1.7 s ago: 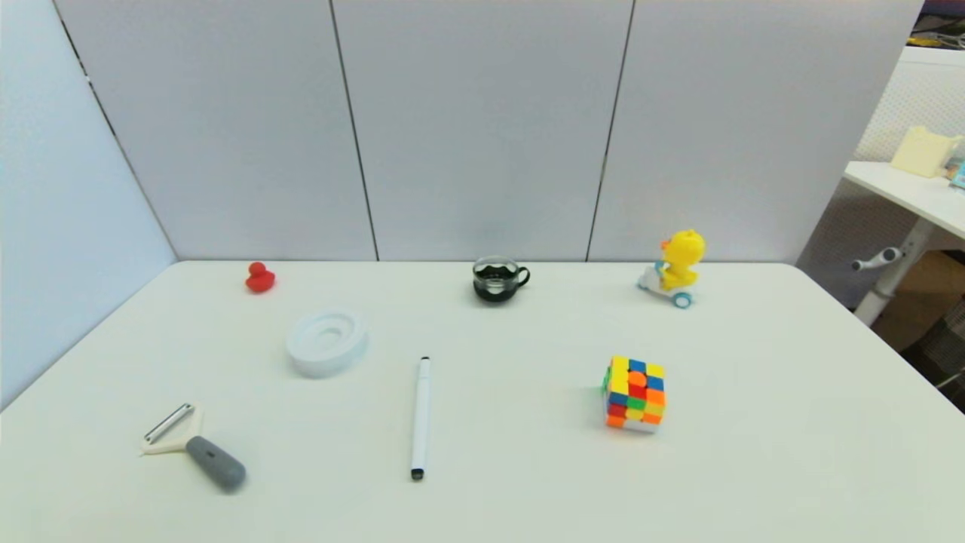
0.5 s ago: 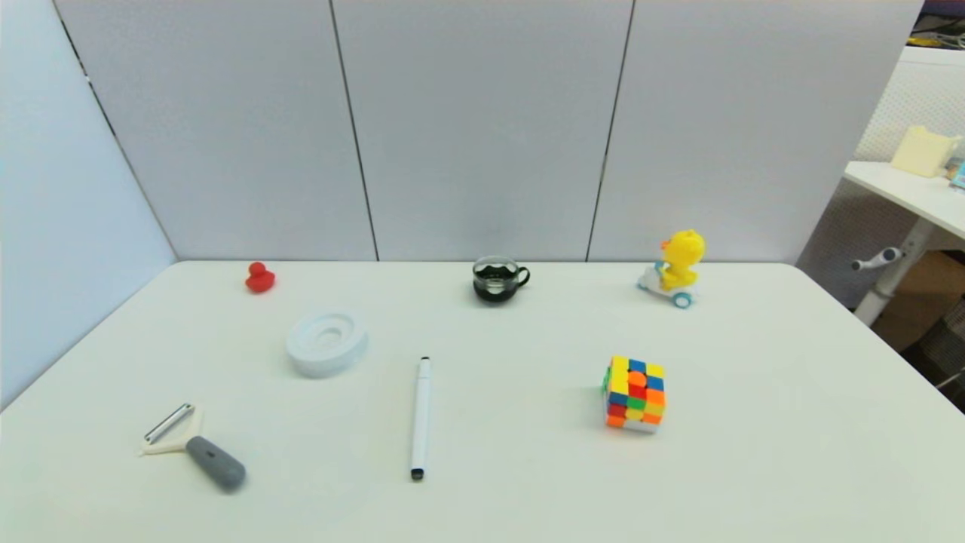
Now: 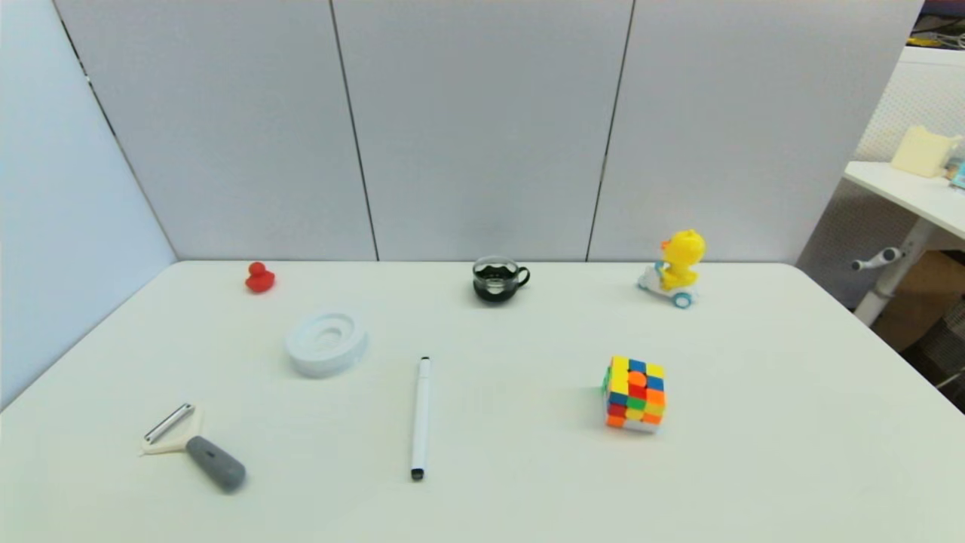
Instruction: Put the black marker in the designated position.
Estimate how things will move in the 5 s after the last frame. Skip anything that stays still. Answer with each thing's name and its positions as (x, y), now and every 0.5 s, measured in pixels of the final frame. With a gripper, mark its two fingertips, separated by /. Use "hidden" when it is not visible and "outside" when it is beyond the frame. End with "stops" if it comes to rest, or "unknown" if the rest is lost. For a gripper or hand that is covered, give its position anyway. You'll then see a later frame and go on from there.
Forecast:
robot's left gripper: outside outside outside/(39, 245) (90, 183)/(196, 215) (205, 180)/(297, 214) (268, 191)/(360, 210) (328, 298)/(417, 299) (339, 352)/(432, 352) (370, 379)/(456, 386) (384, 390)/(465, 396) (381, 405)/(461, 411)

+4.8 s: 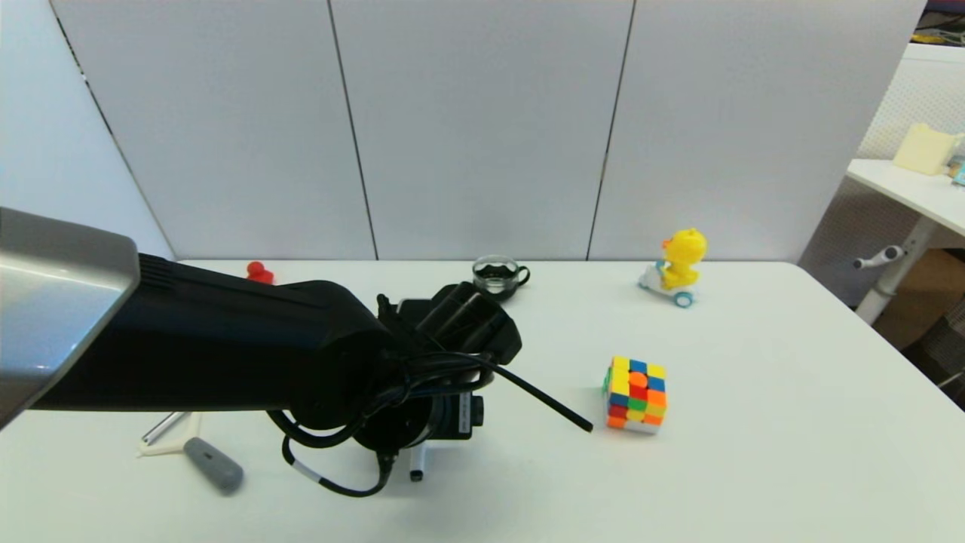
white marker with black ends: (421, 418) (421, 418) (421, 418) (421, 418) (421, 418) (420, 417) (416, 409) (334, 357) (155, 294) (133, 276) (172, 283)
robot's left gripper: (381, 402)/(462, 407) (389, 400)/(468, 401) (376, 397)/(454, 395) (372, 397)/(450, 394) (374, 398)/(451, 396) (395, 400)/(431, 400) (410, 397)/(419, 397) (376, 340)/(386, 339) (139, 281)/(152, 280) (137, 257)/(144, 261) (186, 302)/(185, 310)

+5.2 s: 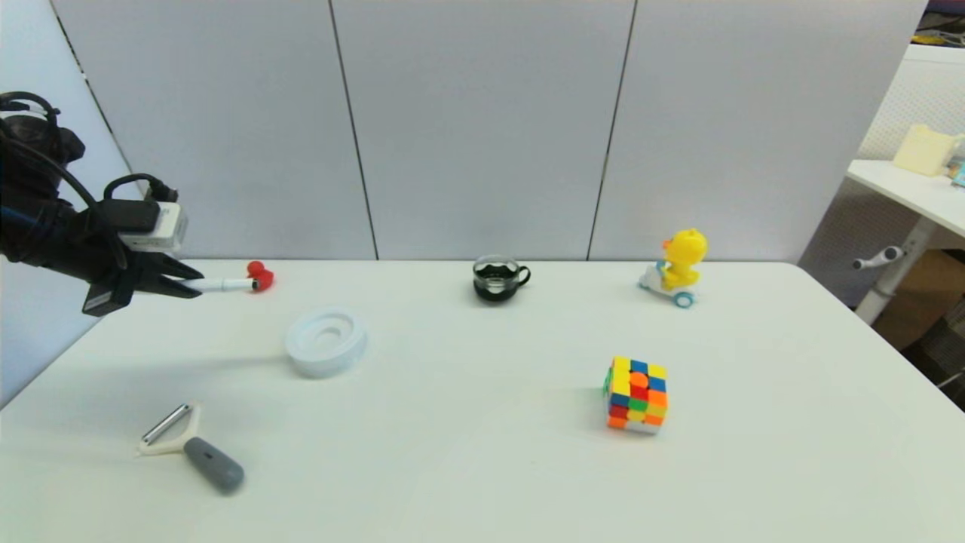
white marker with black ends: (185, 287) (209, 303) (229, 319) stops
robot's left gripper: (196, 290)/(194, 298) (224, 292)/(222, 298) (239, 317)/(237, 323) (240, 319)/(237, 333) (233, 285)/(226, 324) (108, 114)/(169, 164) outside/(91, 301) (3, 495)/(122, 520) outside outside outside

